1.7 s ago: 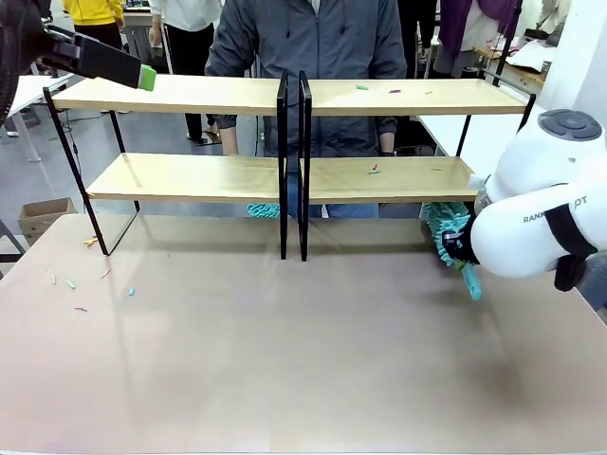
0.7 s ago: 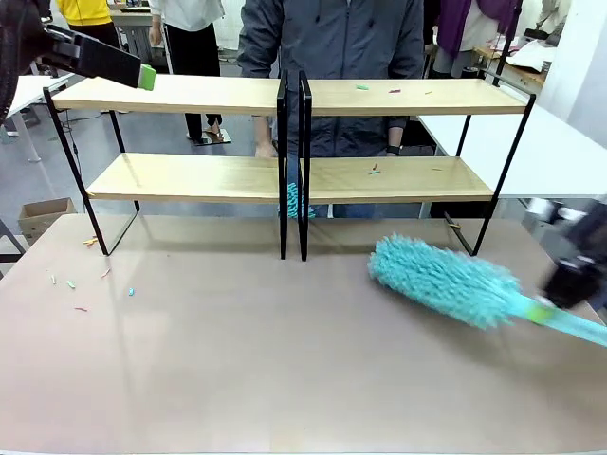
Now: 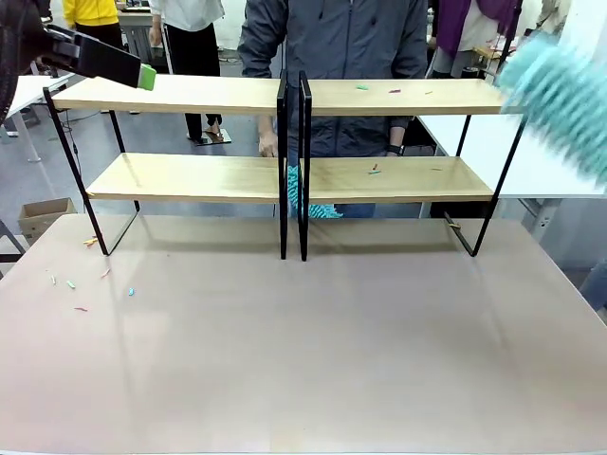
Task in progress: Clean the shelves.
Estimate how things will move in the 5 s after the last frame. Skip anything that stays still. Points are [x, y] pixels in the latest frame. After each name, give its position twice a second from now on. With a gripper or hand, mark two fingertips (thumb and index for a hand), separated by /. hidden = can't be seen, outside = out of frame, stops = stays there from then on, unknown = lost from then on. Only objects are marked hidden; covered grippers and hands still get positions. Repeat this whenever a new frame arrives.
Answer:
turquoise microfiber duster: [577, 121] hidden hidden hidden hidden [561, 70] [546, 80] [489, 85] [453, 73] [423, 63] [409, 75]
teal microfiber duster: [305, 193] [324, 174] [342, 154] [367, 139] [419, 142] [435, 137] [365, 150] [292, 186] hidden [275, 206] hidden
yellow paper scrap: [437, 169] [437, 169] [437, 169] [437, 169] hidden hidden [499, 235] stops
hand on the left: [277, 154]/[271, 158] [302, 127]/[298, 134] [328, 101]/[325, 110] [351, 82]/[350, 92] [368, 87]/[371, 98] [367, 93]/[371, 106] [320, 126]/[317, 137] [281, 167]/[274, 177] [270, 193]/[265, 203] [267, 204]/[262, 214] [273, 191]/[268, 202]
hand on the right: [389, 175]/[394, 187] [389, 174]/[394, 185] [389, 173]/[394, 183] [388, 164]/[393, 172] [386, 127]/[393, 120] [392, 151]/[398, 153] [394, 174]/[399, 185] [387, 179]/[391, 191] [379, 193]/[383, 204] [376, 201]/[378, 212] [381, 187]/[384, 198]
robot's right gripper: outside outside outside outside outside outside outside [557, 123]/[553, 127] [520, 100]/[516, 103] [452, 86]/[445, 85] [436, 94]/[429, 93]

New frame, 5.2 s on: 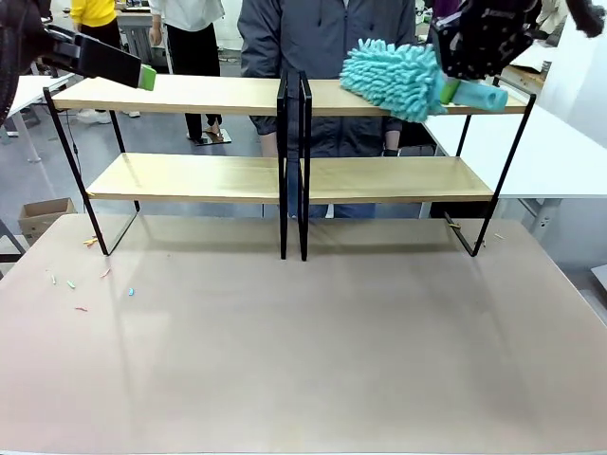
turquoise microfiber duster: [416, 82] [539, 68] [551, 48] [563, 28] [573, 11] hidden hidden hidden hidden [484, 300] [469, 302]
hand on the left: [277, 184]/[272, 194] [297, 191]/[292, 201] [298, 191]/[293, 201] [298, 191]/[293, 200] [299, 191]/[294, 200] [299, 191]/[294, 200] [299, 191]/[294, 200] [299, 191]/[294, 200] [299, 190]/[294, 199] [298, 187]/[293, 196] [298, 186]/[293, 194]
hand on the right: [384, 180]/[389, 191] [398, 176]/[402, 188] [398, 176]/[402, 188] [398, 176]/[401, 188] [397, 176]/[401, 188] [398, 177]/[401, 188] [398, 177]/[402, 189] [400, 178]/[404, 189] stops
robot's left gripper: [155, 82]/[96, 59] [155, 81]/[96, 59] [155, 81]/[96, 59] [155, 81]/[96, 59] [155, 81]/[96, 59] [155, 81]/[96, 59] [155, 81]/[96, 59] [155, 81]/[96, 59] [155, 82]/[96, 60] [84, 156]/[56, 169] [58, 277]/[46, 316]
robot's right gripper: [448, 102]/[441, 101] [558, 89]/[549, 88] [534, 70]/[524, 69] outside/[602, 72] outside outside outside outside outside outside [532, 307]/[534, 312]

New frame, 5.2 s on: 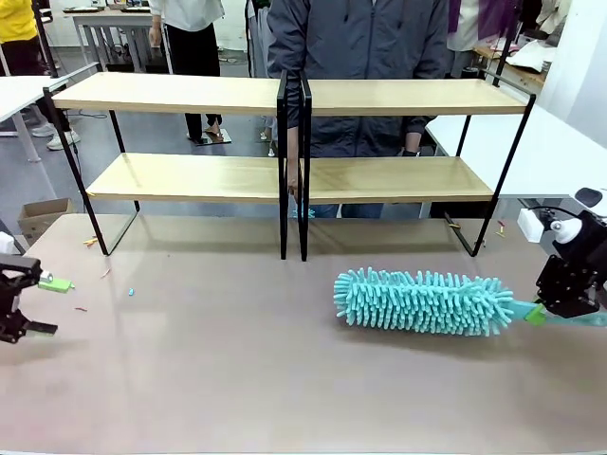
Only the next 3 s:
turquoise microfiber duster: [460, 304] [455, 321] [455, 326] stops
robot's left gripper: [70, 296]/[58, 336] [56, 267]/[44, 305] stops
robot's right gripper: [527, 314]/[529, 319] [526, 311]/[532, 323] [565, 261]/[561, 265] [552, 293]/[556, 250] [544, 276]/[548, 221] [543, 286]/[545, 233] [543, 286]/[545, 233]

